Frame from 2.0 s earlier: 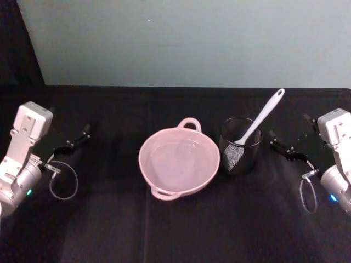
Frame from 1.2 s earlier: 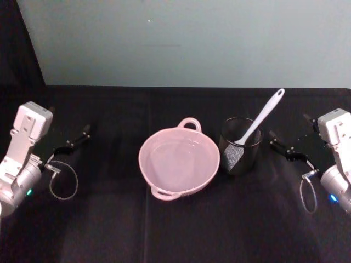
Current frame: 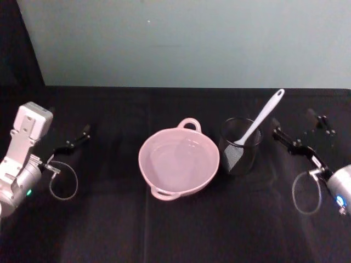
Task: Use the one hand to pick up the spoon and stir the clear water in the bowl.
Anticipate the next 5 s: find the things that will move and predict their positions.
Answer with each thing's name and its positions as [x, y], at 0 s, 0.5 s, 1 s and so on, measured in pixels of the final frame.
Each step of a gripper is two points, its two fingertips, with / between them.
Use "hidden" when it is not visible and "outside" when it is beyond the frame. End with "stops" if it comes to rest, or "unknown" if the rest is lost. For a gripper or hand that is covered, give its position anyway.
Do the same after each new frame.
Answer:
white silicone spatula: [252, 130] [252, 130] [252, 130] [252, 130] [252, 130] [251, 128] [255, 115] [255, 107] [253, 99] [252, 92] [219, 103]
robot's right gripper: [272, 122]/[306, 112] [267, 100]/[292, 103] [259, 94]/[277, 102] [257, 94]/[274, 102] [262, 95]/[271, 100] [267, 92]/[269, 93] [262, 77]/[266, 77] [251, 68]/[255, 66] [252, 68]/[256, 66] [248, 55]/[252, 52] [206, 45]/[209, 43]

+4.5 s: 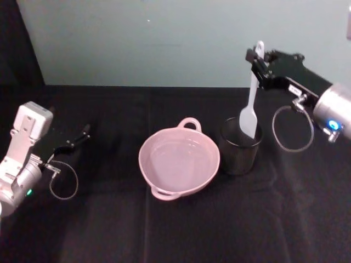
white silicone spatula: [252, 92] [219, 103] [186, 113] [177, 133] [162, 127] [183, 123] [189, 125] [174, 134] [171, 122] [183, 120] [185, 128]
robot's right gripper: [248, 55]/[252, 52] [206, 45]/[209, 43] [178, 80]/[182, 78] [169, 101]/[172, 98] [153, 97]/[156, 94] [175, 86]/[178, 84] [188, 96]/[191, 94] [165, 103]/[169, 100] [155, 89]/[158, 87] [178, 84]/[181, 82] [181, 98]/[184, 95]

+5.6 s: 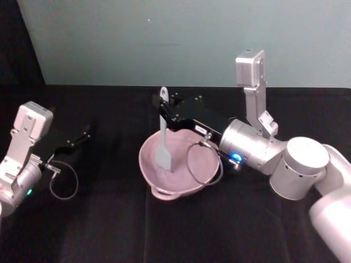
white silicone spatula: [163, 130] [167, 116] [192, 118] [183, 130] [157, 139] [166, 122] [188, 122] [179, 134] [159, 128] [174, 125] [188, 121]
robot's right gripper: [154, 100]/[158, 97] [158, 84]/[162, 82] [185, 85]/[188, 83] [175, 99]/[178, 97] [145, 108]/[148, 105] [155, 92]/[158, 89] [179, 91]/[183, 89] [169, 103]/[173, 100] [149, 98]/[152, 96] [156, 86]/[160, 83] [182, 87]/[186, 85]

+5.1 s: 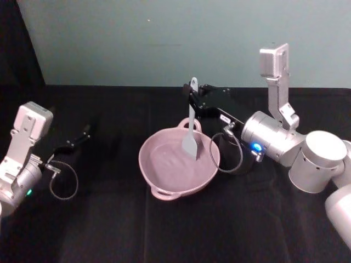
white silicone spatula: [191, 121] [175, 122] [159, 124] [159, 125] [164, 127] [169, 128] [168, 127] [187, 107] [219, 73] [241, 85] [250, 107]
robot's right gripper: [185, 89]/[188, 87] [170, 102]/[173, 100] [145, 97]/[149, 95] [158, 87]/[161, 85] [177, 87]/[181, 85] [166, 94]/[169, 92] [159, 97]/[163, 95] [163, 65]/[166, 63] [215, 28]/[219, 26] [248, 45]/[252, 43] [256, 72]/[259, 71]

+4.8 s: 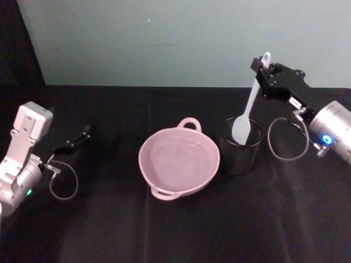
white silicone spatula: [251, 100] [249, 117] [252, 121] [251, 125] [250, 128] stops
robot's right gripper: [254, 63]/[258, 62] [260, 79]/[263, 79] [268, 83]/[271, 84] [267, 89]/[270, 89] [265, 91]/[267, 92] [262, 91]/[271, 94] [266, 104]/[282, 109] [280, 130]/[305, 129] [274, 131]/[305, 116] [266, 122]/[295, 103] [264, 121]/[293, 102]

